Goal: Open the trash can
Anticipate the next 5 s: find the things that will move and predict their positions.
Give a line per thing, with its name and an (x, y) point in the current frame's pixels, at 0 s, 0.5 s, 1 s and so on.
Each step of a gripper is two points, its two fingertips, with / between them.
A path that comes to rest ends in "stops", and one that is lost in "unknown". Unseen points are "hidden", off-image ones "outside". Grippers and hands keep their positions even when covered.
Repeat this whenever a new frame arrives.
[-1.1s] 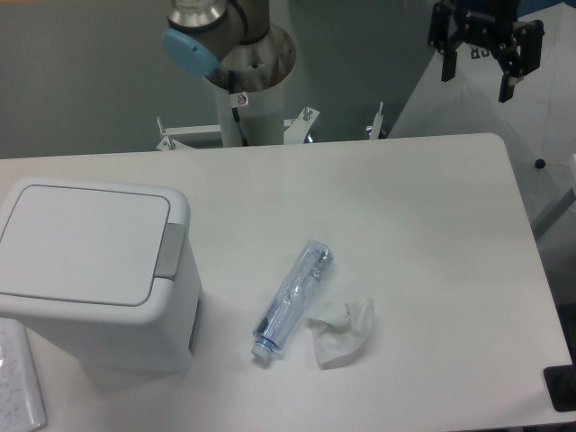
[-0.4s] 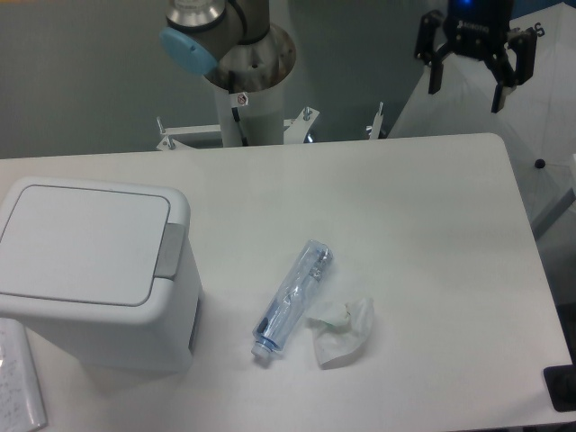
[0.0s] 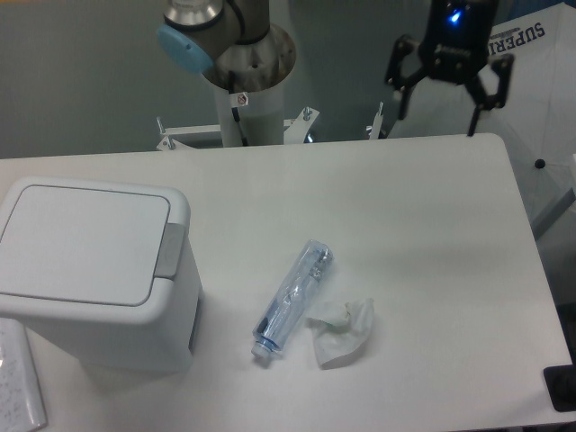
white trash can lid: (83, 244) (83, 244) (83, 244) (83, 244) (83, 244) (83, 244) (83, 244) (49, 222) (14, 201) (11, 209) (11, 209)
gripper: (472, 131)/(407, 117) (398, 175)/(333, 165) (348, 204)/(282, 193) (297, 226)/(230, 213) (268, 258)/(202, 245) (256, 264)/(189, 250) (250, 266)/(184, 252) (245, 269)/(179, 255) (245, 271)/(180, 257) (253, 269)/(182, 254) (382, 243)/(313, 247)

